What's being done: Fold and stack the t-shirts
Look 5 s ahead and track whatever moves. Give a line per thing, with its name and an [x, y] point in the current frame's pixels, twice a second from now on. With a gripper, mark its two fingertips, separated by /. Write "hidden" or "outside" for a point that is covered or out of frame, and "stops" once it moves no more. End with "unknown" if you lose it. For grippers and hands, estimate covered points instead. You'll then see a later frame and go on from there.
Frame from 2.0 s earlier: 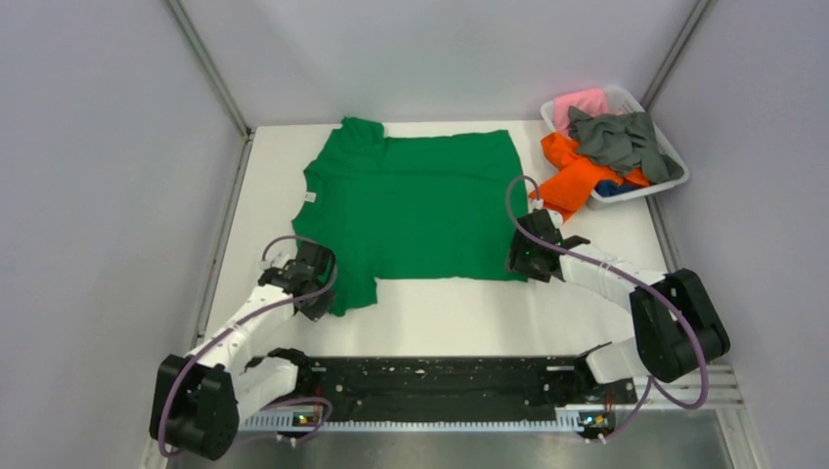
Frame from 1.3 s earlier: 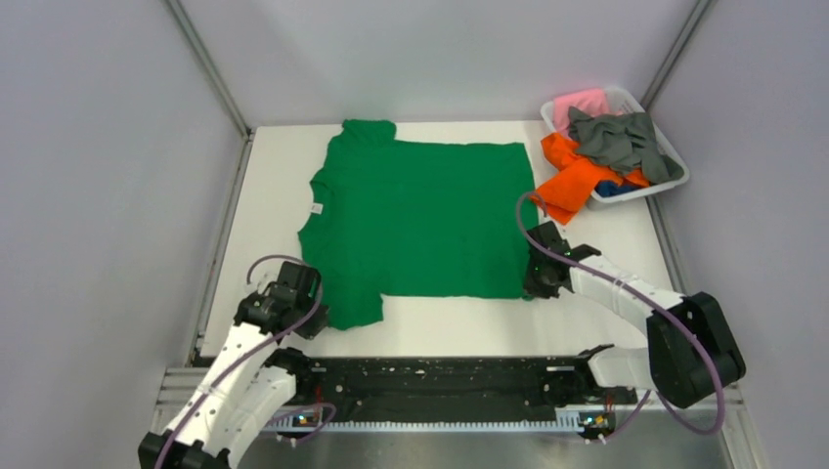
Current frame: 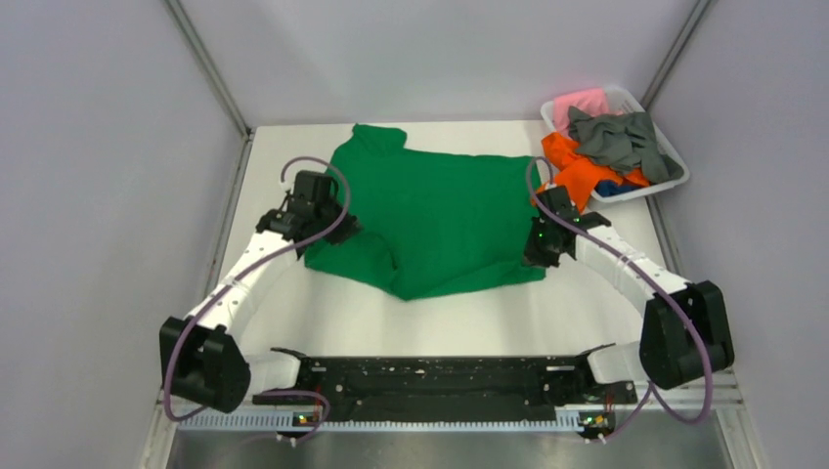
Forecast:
green t-shirt: [425, 216] [424, 209] [424, 207] [424, 207] [423, 209] [417, 223] [412, 263] [411, 275] stops
robot's left gripper: [360, 227]/[360, 227] [342, 198]/[342, 198] [344, 185]/[344, 185] [332, 173]/[358, 150] [353, 228]/[378, 207] [348, 261]/[373, 239] [333, 318]/[356, 290] [329, 329]/[352, 300] [312, 232]/[340, 208] [315, 172]/[343, 160] [321, 183]/[343, 178]
robot's right gripper: [525, 262]/[526, 263] [527, 240]/[528, 240] [529, 237]/[530, 238] [526, 207]/[554, 219] [486, 240]/[517, 244] [485, 265]/[517, 267] [487, 304]/[520, 308] [491, 311]/[524, 316] [489, 227]/[525, 233] [489, 228]/[525, 233] [493, 246]/[528, 250]

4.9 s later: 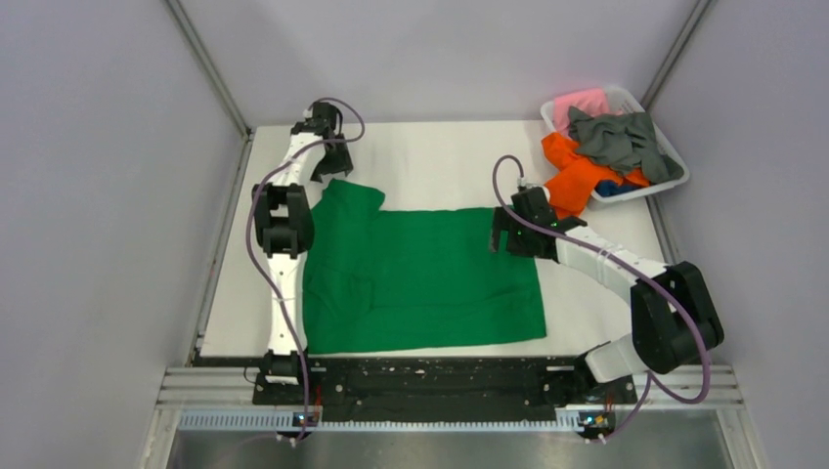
green t-shirt: [411, 275] [411, 275] [411, 275] [411, 275] [411, 275] [411, 275] [411, 276] [412, 282] [413, 290] [413, 295] [412, 302]
robot's left gripper: [321, 182]/[344, 176] [328, 183]/[339, 181] [335, 183]/[335, 183] [335, 187]/[335, 187] [335, 186]/[335, 186] [335, 186]/[335, 186] [337, 196]/[337, 196] [341, 224]/[341, 224] [333, 237]/[333, 237] [317, 250]/[317, 250] [311, 272]/[311, 272]
robot's right gripper: [493, 246]/[528, 250] [494, 244]/[529, 249] [501, 229]/[536, 235] [497, 196]/[523, 201] [508, 202]/[520, 204] [516, 209]/[516, 209] [515, 206]/[515, 206] [519, 221]/[520, 221] [526, 223]/[526, 223] [530, 228]/[530, 228] [530, 256]/[530, 256]

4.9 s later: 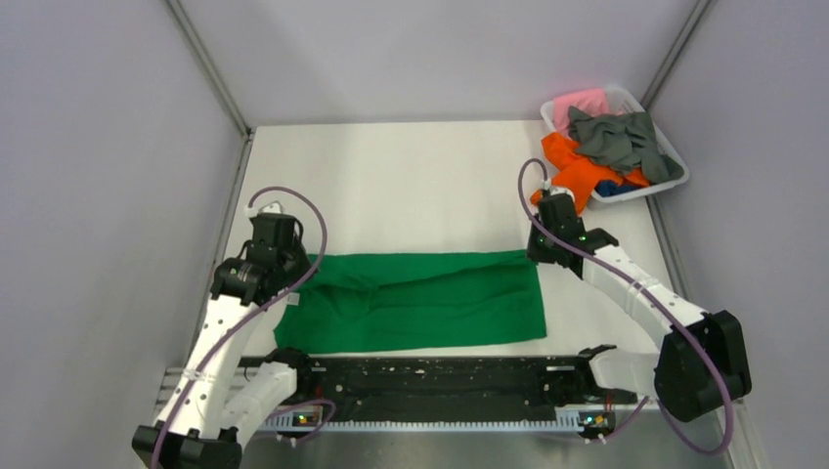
green t-shirt: [412, 302] [411, 303] [411, 303] [411, 296] [422, 263] [430, 236] [430, 232] [430, 232] [430, 232] [430, 233] [431, 242]
robot's left gripper: [311, 271]/[311, 271] [307, 301]/[313, 297] [303, 311]/[334, 286] [337, 305]/[364, 281] [366, 222]/[390, 201] [417, 167]/[433, 143] [418, 168]/[438, 146] [383, 288]/[412, 275] [385, 332]/[402, 324] [402, 330]/[402, 330] [394, 347]/[394, 347]
robot's right gripper: [530, 251]/[530, 251] [525, 281]/[543, 284] [511, 269]/[547, 276] [470, 278]/[502, 276] [456, 301]/[486, 291] [422, 324]/[449, 307] [432, 291]/[464, 279] [464, 325]/[491, 323] [462, 329]/[481, 330] [474, 330]/[477, 330] [470, 354]/[470, 354]

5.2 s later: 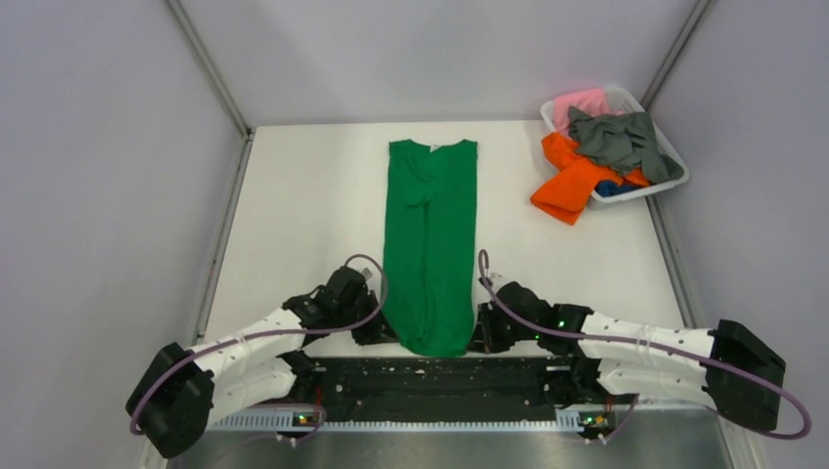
green t-shirt: [431, 247] [431, 224] [431, 209] [431, 204] [431, 203] [431, 203] [431, 203] [431, 203] [432, 215] [435, 246] [437, 273]
robot's left gripper: [399, 339]/[399, 339] [411, 269]/[411, 269] [410, 218]/[410, 218] [406, 203]/[406, 203] [389, 204]/[416, 188] [370, 252]/[398, 236] [378, 268]/[396, 257] [386, 267]/[399, 258] [398, 259]/[398, 259] [389, 312]/[389, 312] [386, 321]/[386, 321]
robot's right gripper: [467, 347]/[467, 347] [461, 278]/[461, 278] [468, 224]/[468, 224] [469, 204]/[469, 204] [454, 194]/[485, 192] [464, 237]/[494, 239] [461, 258]/[480, 264] [462, 263]/[474, 266] [468, 265]/[468, 266] [473, 313]/[473, 313] [478, 338]/[478, 338]

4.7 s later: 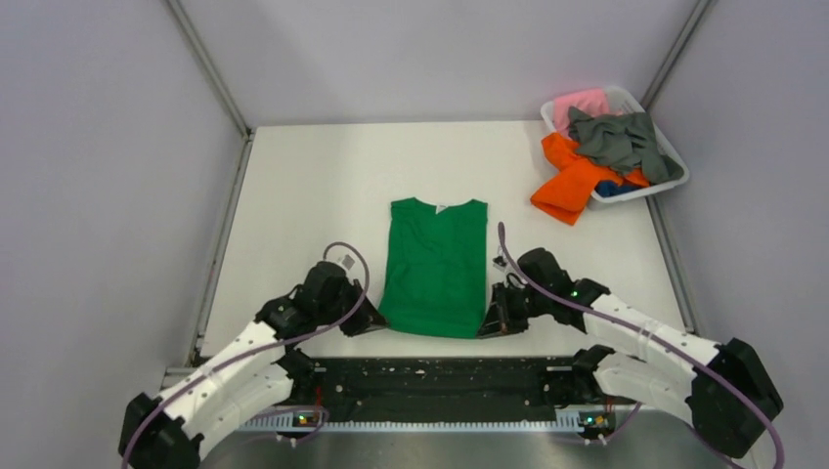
green t-shirt: [437, 268] [436, 268] [434, 253] [434, 246] [434, 243] [434, 240] [435, 240] [426, 236] [357, 209] [303, 185] [296, 183]
robot's left gripper: [388, 323]/[388, 323] [385, 295]/[385, 295] [387, 235]/[387, 235] [397, 211]/[397, 211] [403, 201]/[403, 201] [383, 210]/[411, 193] [386, 232]/[402, 226] [401, 231]/[401, 231] [338, 211]/[338, 211] [263, 180]/[263, 180] [237, 186]/[264, 171]
robot's right gripper: [478, 335]/[478, 335] [474, 310]/[474, 310] [479, 255]/[479, 255] [486, 234]/[486, 234] [484, 222]/[484, 222] [478, 201]/[500, 213] [502, 228]/[529, 235] [510, 246]/[540, 254] [515, 244]/[546, 253] stops

